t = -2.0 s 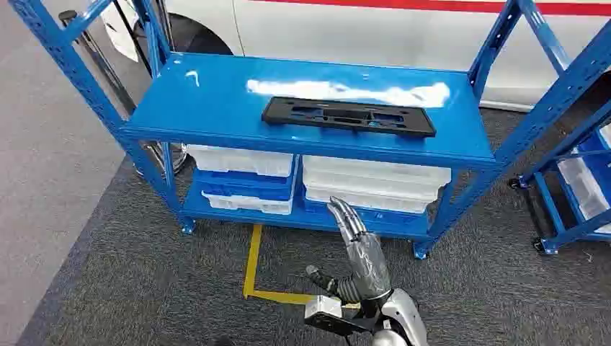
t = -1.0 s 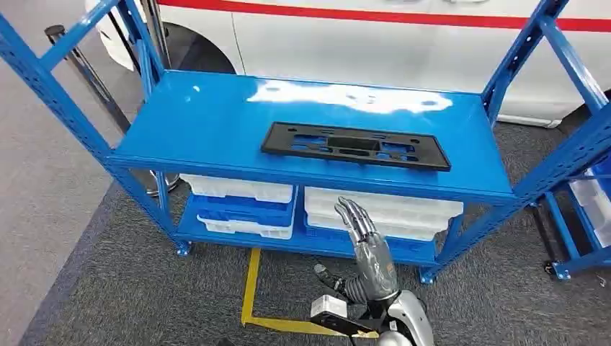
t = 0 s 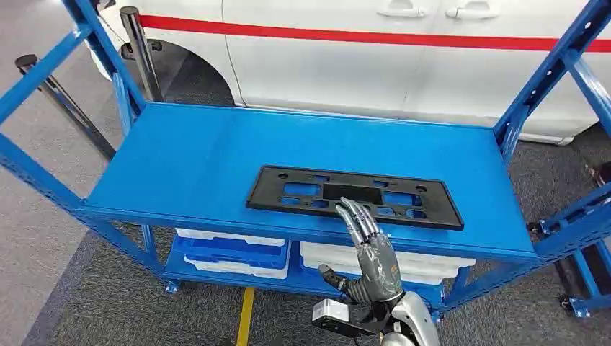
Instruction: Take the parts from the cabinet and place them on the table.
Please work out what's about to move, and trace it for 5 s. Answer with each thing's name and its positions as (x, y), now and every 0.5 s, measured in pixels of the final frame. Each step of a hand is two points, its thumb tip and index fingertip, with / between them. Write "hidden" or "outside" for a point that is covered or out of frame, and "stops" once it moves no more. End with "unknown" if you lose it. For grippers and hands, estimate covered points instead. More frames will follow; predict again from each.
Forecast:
black plastic license plate holder: (354, 198) (346, 217) (349, 226) (344, 225) (355, 227) (351, 227) (347, 227) (344, 227) (356, 223) (364, 222) (317, 252)
right robot hand: (323, 269)/(337, 206) (324, 265)/(340, 204) (327, 253)/(331, 194) (359, 267)/(345, 205) (368, 271)/(351, 211) (386, 265)/(369, 209) (403, 259)/(386, 206) (422, 257)/(406, 212) (429, 253)/(421, 227) (434, 254)/(428, 230) (414, 266)/(406, 239)

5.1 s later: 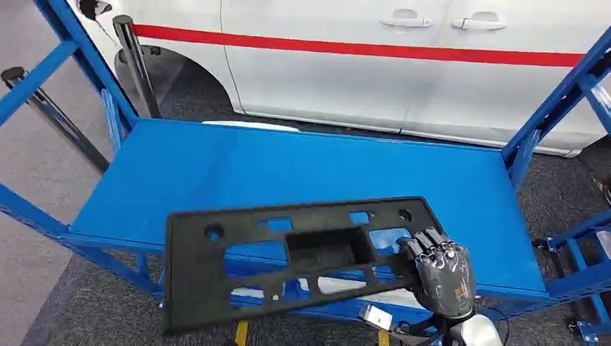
black plastic license plate holder: (305, 260) (265, 299) (263, 287) stops
right robot hand: (409, 270)/(401, 241) (374, 295)/(364, 263) (374, 292)/(366, 258) stops

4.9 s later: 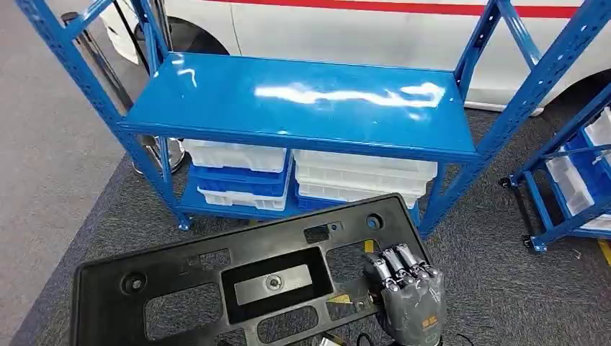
black plastic license plate holder: (259, 287) (259, 282) (267, 282) (286, 280) (305, 277) (334, 270) (397, 250) (407, 248) (418, 246) (428, 243) (434, 240)
right robot hand: (373, 289)/(365, 256) (376, 286)/(368, 254) (391, 292)/(385, 261) (414, 296)/(408, 265) (437, 301)/(432, 269) (463, 306)/(459, 274) (517, 306)/(512, 281) (530, 310)/(524, 284) (542, 313)/(536, 287) (552, 317)/(546, 290) (552, 318)/(547, 291)

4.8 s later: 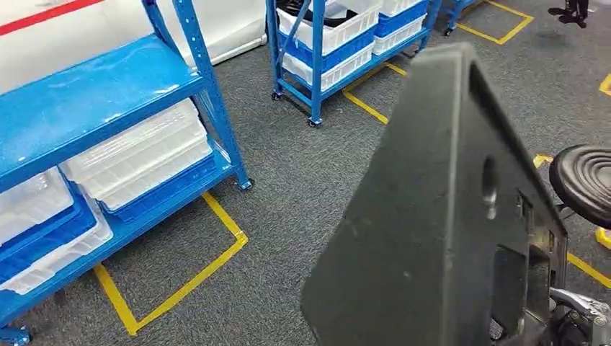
black plastic license plate holder: (434, 239) (432, 243) (430, 246) (428, 247) (427, 247) (422, 248) (426, 247) (423, 248) (419, 250) (409, 254) (408, 254)
right robot hand: (555, 317)/(549, 291) (548, 318)/(542, 292) (541, 319)/(536, 294) (538, 320)/(533, 295) (536, 320)/(530, 296) (533, 320)/(527, 297) (534, 321)/(529, 297) (533, 321)/(527, 297) (531, 320)/(525, 297) (526, 319)/(521, 297) (525, 318)/(521, 297)
human hand: outside outside outside outside (564, 174)/(576, 178) (512, 146)/(521, 149) (461, 115)/(468, 118) (409, 104)/(415, 107) (356, 97)/(362, 99) (310, 93)/(316, 94) (264, 94)/(270, 95)

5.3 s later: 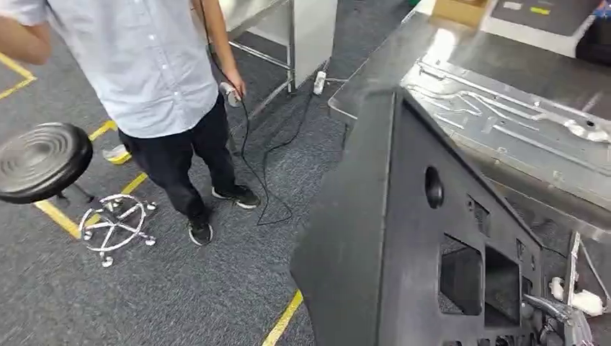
black plastic license plate holder: (415, 252) (402, 258) (403, 255) (395, 257) (379, 259) (368, 258) (372, 259) (362, 265) (353, 271) stops
right robot hand: (527, 318)/(523, 297) (522, 317)/(518, 297) (520, 315)/(516, 294) (514, 313)/(508, 292) (501, 311)/(495, 289) (487, 309)/(480, 287) (486, 308)/(479, 285) (483, 308)/(477, 286) stops
human hand: (237, 98)/(243, 98) (200, 103)/(206, 104) (144, 124)/(150, 124) (95, 149)/(101, 148) (57, 167)/(63, 166) (36, 180)/(43, 179) (23, 190)/(31, 187) outside outside (11, 196)/(17, 193) (36, 180)/(43, 177)

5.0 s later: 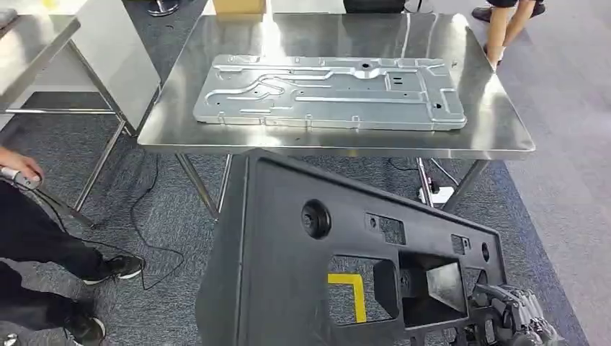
black plastic license plate holder: (350, 272) (363, 260) (365, 257) (368, 254) (364, 255) (359, 256) (359, 252) (363, 242) (365, 233) (366, 231) (377, 224)
right robot hand: (480, 308)/(475, 288) (478, 304)/(473, 283) (479, 303)/(473, 282) (479, 302)/(474, 281) (479, 301)/(474, 280) (479, 300)/(474, 278) (482, 294)/(476, 271) (488, 280)/(484, 257) (492, 268)/(490, 245) (493, 267)/(491, 244) (496, 268)/(495, 245)
human hand: (36, 180)/(43, 177) (42, 173)/(49, 171) (36, 179)/(42, 178) (30, 185)/(36, 184) (20, 199)/(27, 198) (11, 213)/(18, 211) (6, 221)/(12, 219) outside outside outside outside

